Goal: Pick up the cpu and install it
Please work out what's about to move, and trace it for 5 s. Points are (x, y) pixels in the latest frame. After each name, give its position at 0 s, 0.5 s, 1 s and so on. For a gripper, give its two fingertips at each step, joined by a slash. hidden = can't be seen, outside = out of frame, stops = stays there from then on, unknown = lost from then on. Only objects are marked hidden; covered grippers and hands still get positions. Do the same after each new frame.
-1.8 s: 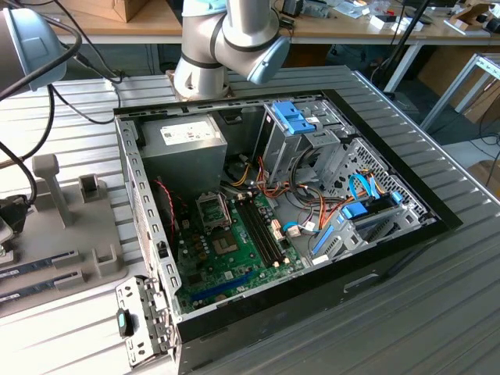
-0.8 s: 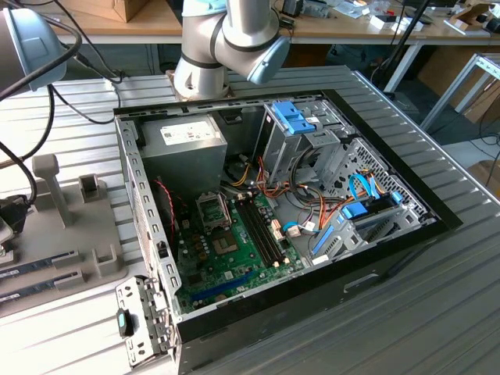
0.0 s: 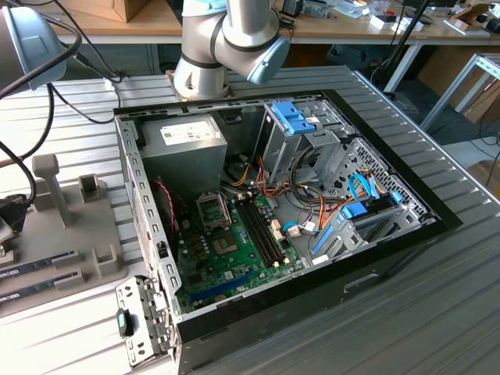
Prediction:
gripper: (6, 245)/outside (5, 243)/outside (2, 240)/outside (1, 238)/outside outside outside outside outside outside outside outside

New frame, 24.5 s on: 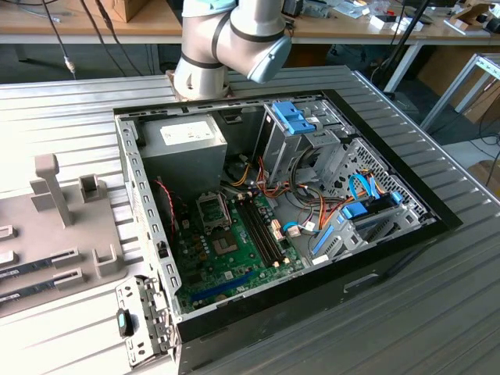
gripper: outside outside outside outside outside outside outside outside outside outside (2, 87)/outside

